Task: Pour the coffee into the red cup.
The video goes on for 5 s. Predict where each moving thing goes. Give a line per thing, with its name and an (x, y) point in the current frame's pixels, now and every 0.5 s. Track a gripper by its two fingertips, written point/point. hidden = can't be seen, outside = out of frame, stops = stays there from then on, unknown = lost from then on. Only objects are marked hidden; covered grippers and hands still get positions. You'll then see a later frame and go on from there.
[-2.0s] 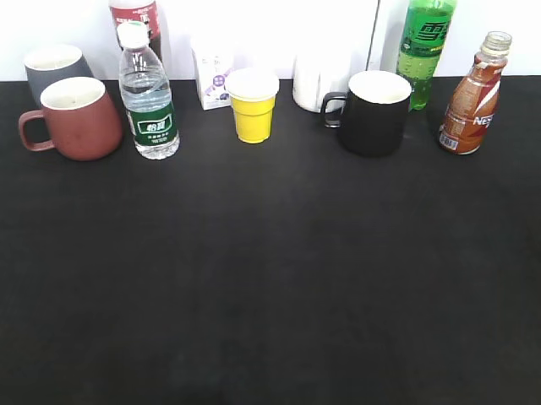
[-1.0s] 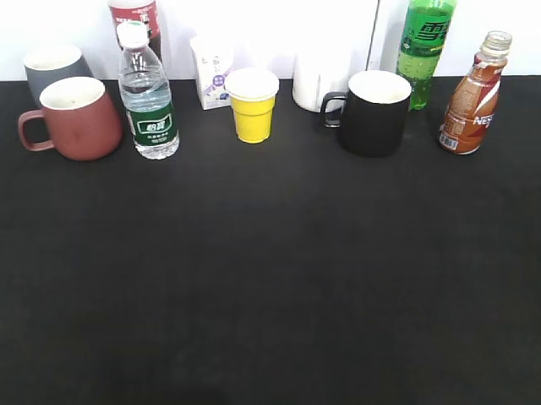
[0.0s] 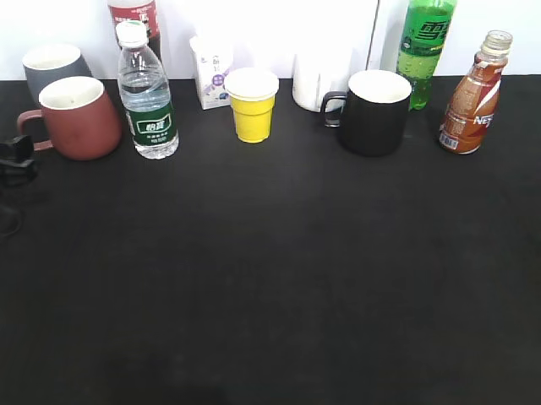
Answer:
red mug: (77, 119) (77, 118) (72, 123) (89, 158) (153, 198) (156, 198) (157, 197) (157, 197) (157, 198) (174, 211) (192, 226)
brown Nescafe coffee bottle: (473, 98) (473, 98) (473, 98) (473, 98) (473, 98) (473, 98) (474, 98) (475, 98) (480, 87) (404, 65) (291, 71)
robot's left gripper: outside/(29, 144) (16, 127)/(48, 126) (36, 122)/(40, 122) (36, 143)/(40, 144) (127, 160)/(130, 162) (127, 160)/(130, 162) (127, 160)/(130, 162) (127, 160)/(130, 162) (127, 160)/(130, 162) (134, 165)/(137, 167) (168, 178)/(170, 181)
robot's right gripper: outside outside outside outside outside outside (468, 150)/(520, 148) (449, 104)/(496, 101) (450, 112)/(488, 109) (339, 103)/(378, 90) (245, 108)/(278, 73)

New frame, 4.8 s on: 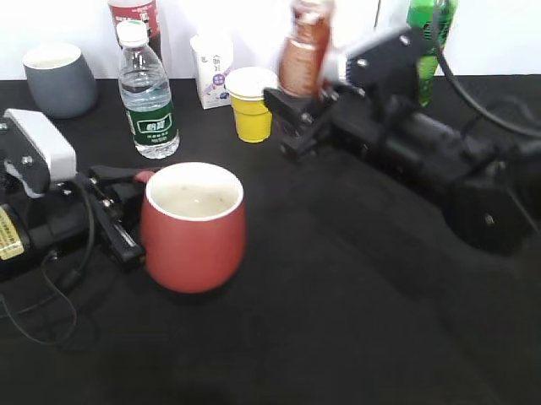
red mug: (192, 227) (192, 226) (187, 214) stops
brown Nescafe coffee bottle: (303, 65) (277, 78) (259, 93) (256, 103) stops
robot's left gripper: (166, 178)/(169, 180) (167, 177)/(170, 180) (160, 170)/(163, 173) stops
robot's right gripper: (271, 94)/(310, 74) (244, 112)/(270, 66) (261, 104)/(273, 54) (264, 103)/(269, 55) (265, 103)/(269, 55) (265, 103)/(268, 55) (265, 102)/(268, 53) stops

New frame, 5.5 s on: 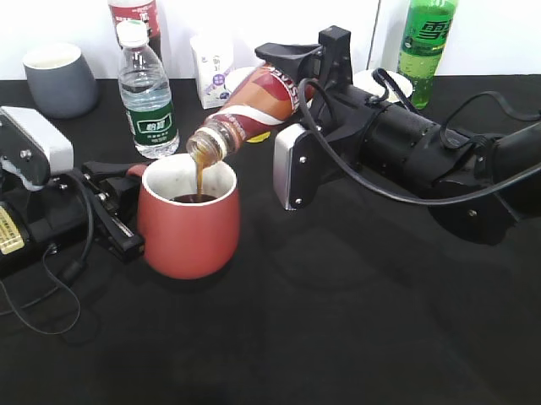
red mug: (187, 216) (187, 216) (180, 207) (131, 157) (69, 113) (79, 115) stops
brown Nescafe coffee bottle: (254, 107) (257, 97) (269, 69) (275, 61) (276, 61) (278, 60) (279, 60) (296, 37) (379, 13) (482, 28) (483, 75)
robot's left gripper: (158, 171)/(161, 174) (158, 171)/(161, 174) (157, 171)/(160, 173) (94, 142)/(97, 143) (3, 95)/(7, 95) (40, 108)/(43, 109) (30, 111)/(49, 113) (9, 135)/(30, 138) (31, 91)/(55, 98) (38, 96)/(62, 104) (39, 96)/(62, 104)
robot's right gripper: (266, 98)/(266, 51) (263, 101)/(270, 52) (250, 99)/(283, 61) (250, 97)/(285, 63) (251, 95)/(286, 62) (253, 99)/(288, 69) (253, 98)/(289, 68) (255, 96)/(291, 67) (336, 21)/(383, 9) (497, 20)/outside (446, 118)/(486, 116)

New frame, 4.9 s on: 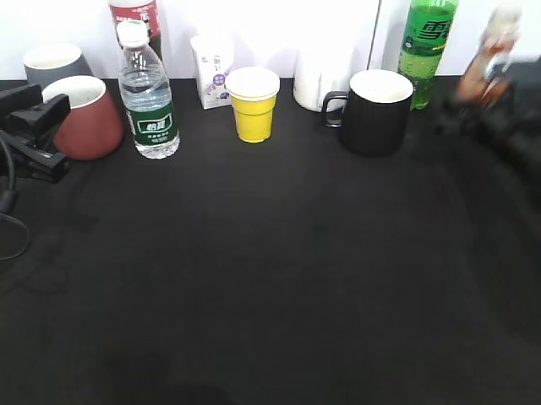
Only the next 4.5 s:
brown Nescafe coffee bottle: (489, 71) (466, 88) stops
robot's left gripper: (39, 96)/(62, 104) (42, 97)/(65, 105) (46, 101)/(69, 109) outside/(12, 219) outside outside outside outside outside outside
robot's right gripper: (455, 102)/(496, 100) (437, 108)/(477, 106) (461, 121)/(512, 118) (497, 163)/outside outside outside outside outside outside outside

